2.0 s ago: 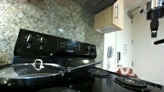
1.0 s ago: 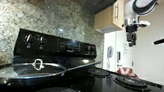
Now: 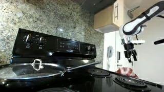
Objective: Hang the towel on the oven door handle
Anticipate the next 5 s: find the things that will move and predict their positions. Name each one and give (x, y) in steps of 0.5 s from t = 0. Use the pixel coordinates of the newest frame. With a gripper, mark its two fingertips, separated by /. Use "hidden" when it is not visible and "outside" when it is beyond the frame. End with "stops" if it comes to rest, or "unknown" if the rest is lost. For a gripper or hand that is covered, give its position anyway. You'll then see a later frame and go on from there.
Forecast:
red and pink patterned towel: (127, 74) (127, 74) (127, 74) (127, 74) (127, 74) (127, 74) (127, 73) (125, 71) (126, 66) (131, 61) (141, 56)
gripper: (135, 61)/(130, 63) (134, 64)/(127, 65) (134, 65)/(124, 64) (135, 67)/(125, 66) (133, 70)/(123, 69) (132, 72)/(123, 71) (127, 72)/(123, 71) (121, 61)/(121, 61) (123, 54)/(123, 54) (130, 43)/(130, 43) (141, 29)/(141, 29)

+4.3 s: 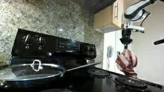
red and pink patterned towel: (127, 63) (136, 59) (146, 54) (153, 50) (153, 51) (155, 52) (157, 54) (159, 55) hidden hidden hidden
gripper: (126, 49)/(126, 49) (135, 36)/(135, 36) (148, 21)/(148, 21) (155, 16)/(155, 16) (155, 17)/(155, 17) (154, 15)/(154, 15) (159, 8)/(159, 8) outside outside outside outside

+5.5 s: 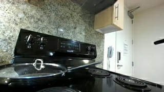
red and pink patterned towel: hidden hidden hidden hidden hidden hidden hidden (162, 80) (162, 80) (162, 80) (163, 84)

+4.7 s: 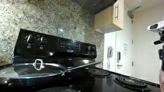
red and pink patterned towel: (162, 80) (163, 87) hidden hidden (161, 79) (156, 76) (156, 79) (155, 85) (158, 88) (162, 91) (163, 91)
gripper: outside outside outside outside (160, 60)/(161, 60) (153, 47)/(153, 47) (158, 59)/(158, 59) outside outside outside outside

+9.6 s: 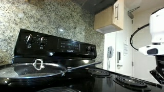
gripper: outside outside outside outside outside outside outside outside outside outside (159, 69)/outside

